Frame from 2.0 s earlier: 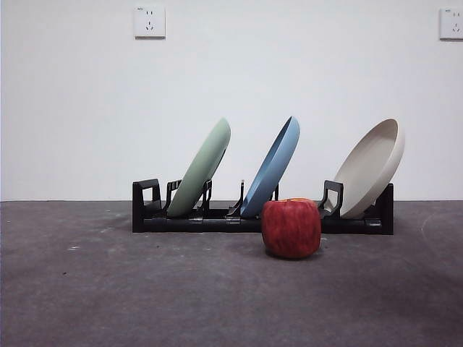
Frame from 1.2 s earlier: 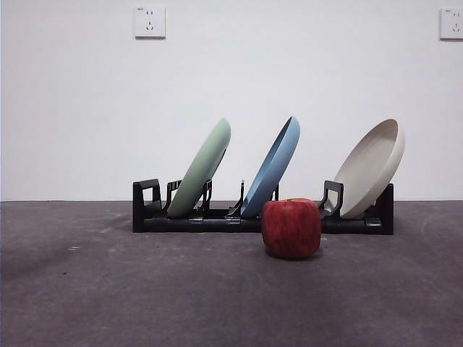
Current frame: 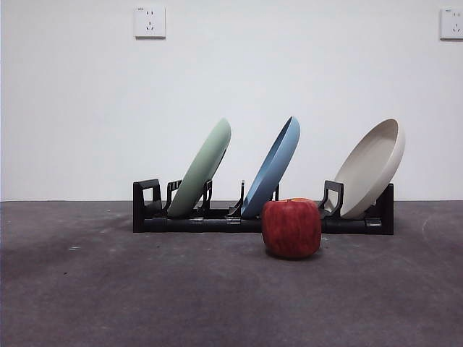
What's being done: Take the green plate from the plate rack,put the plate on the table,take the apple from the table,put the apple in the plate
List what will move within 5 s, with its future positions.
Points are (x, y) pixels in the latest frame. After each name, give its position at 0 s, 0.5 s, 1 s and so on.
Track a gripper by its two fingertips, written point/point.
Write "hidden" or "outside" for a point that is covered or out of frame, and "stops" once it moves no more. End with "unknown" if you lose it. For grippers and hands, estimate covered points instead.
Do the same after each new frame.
green plate: (200, 167) (200, 167) (200, 167) (200, 165) (182, 134) (135, 66) (142, 189) (162, 260) (166, 268) stops
left gripper: outside (154, 59)/(196, 31) (209, 129)/(251, 121) (207, 151)/(238, 149) (197, 107)/(204, 111) (152, 30)/(157, 37) (144, 183)/(153, 198) (155, 273)/(164, 298) (168, 266)/(161, 338) outside outside
right gripper: outside outside outside outside outside outside outside outside outside (308, 78)/(366, 112) (255, 193)/(315, 197)

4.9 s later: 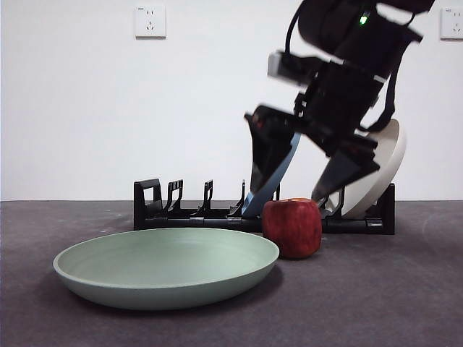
red apple: (291, 228) (293, 207) (251, 184) (179, 193) (181, 238) stops
right gripper: (253, 193)/(313, 199) (263, 192)/(319, 191) (222, 182)/(281, 181) (144, 194)/(213, 197) (151, 211)/(226, 208) (162, 141)/(245, 153) outside outside outside outside outside

